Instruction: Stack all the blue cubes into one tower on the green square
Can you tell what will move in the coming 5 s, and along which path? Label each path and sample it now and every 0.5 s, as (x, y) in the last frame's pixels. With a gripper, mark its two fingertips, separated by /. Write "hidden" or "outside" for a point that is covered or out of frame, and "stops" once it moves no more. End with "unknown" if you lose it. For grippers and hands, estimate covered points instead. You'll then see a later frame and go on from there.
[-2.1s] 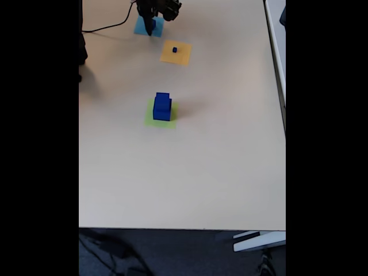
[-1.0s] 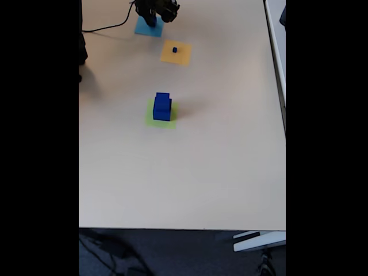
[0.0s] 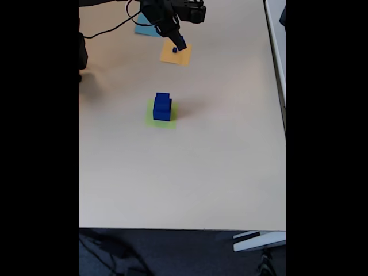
small blue cube: (180, 43) (172, 66) (164, 82) (162, 91) (163, 93) (164, 93) (163, 93) (162, 93) stops
gripper: (182, 42)/(183, 46) (175, 68)/(176, 72) (164, 83)/(164, 87) (164, 91)/(163, 95) (165, 91)/(165, 96) (166, 91)/(165, 95) (165, 91)/(165, 95) (164, 91)/(164, 96) (165, 92)/(164, 98) (165, 92)/(164, 103) (175, 80)/(177, 96)

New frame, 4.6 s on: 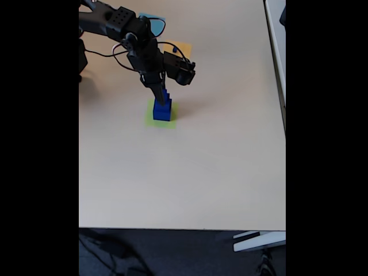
gripper: (165, 92)/(164, 103) (181, 71)/(185, 87) (178, 28)/(175, 47) (186, 35)/(179, 52) (180, 37)/(173, 53) (177, 44)/(171, 59) (179, 46)/(174, 60) (179, 46)/(175, 57) (177, 48)/(174, 57) (175, 49)/(174, 56) (174, 50)/(174, 53)

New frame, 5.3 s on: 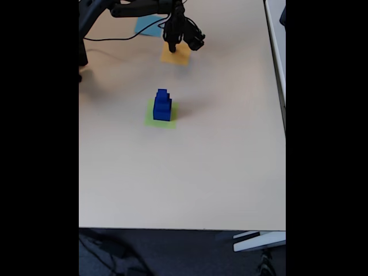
tiny blue cube: (174, 49) (173, 59) (173, 69) (166, 80) (164, 85) (162, 90) (162, 89) (163, 89) (164, 89) hidden hidden
gripper: (174, 49)/(174, 51) (188, 40)/(188, 42) (182, 62)/(182, 64) (165, 80)/(165, 82) (164, 85)/(164, 86) (161, 89)/(161, 91) (163, 89)/(163, 91) (163, 89)/(163, 90) (163, 88)/(163, 90) (163, 88)/(163, 91) (163, 88)/(163, 94)

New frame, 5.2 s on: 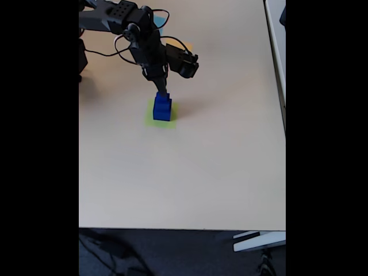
gripper: (166, 86)/(166, 93) (192, 49)/(192, 51) (150, 33)/(150, 33) (129, 52)/(129, 52) (129, 71)/(129, 71) (129, 82)/(129, 82) (132, 81)/(132, 81) (128, 78)/(128, 78) (137, 74)/(137, 74) (147, 69)/(147, 69) (158, 67)/(158, 67)

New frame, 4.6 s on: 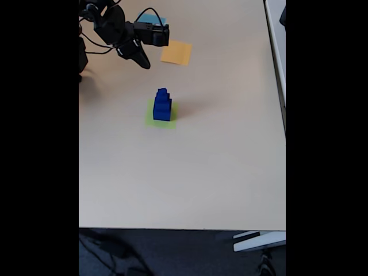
gripper: (150, 68)/(150, 68) (158, 67)/(158, 67) (158, 67)/(158, 67) (160, 67)/(160, 67) (164, 69)/(164, 69) (170, 74)/(170, 74) (175, 78)/(175, 78) (175, 80)/(175, 80) (175, 81)/(175, 81) (174, 84)/(174, 84) (173, 85)/(173, 85)

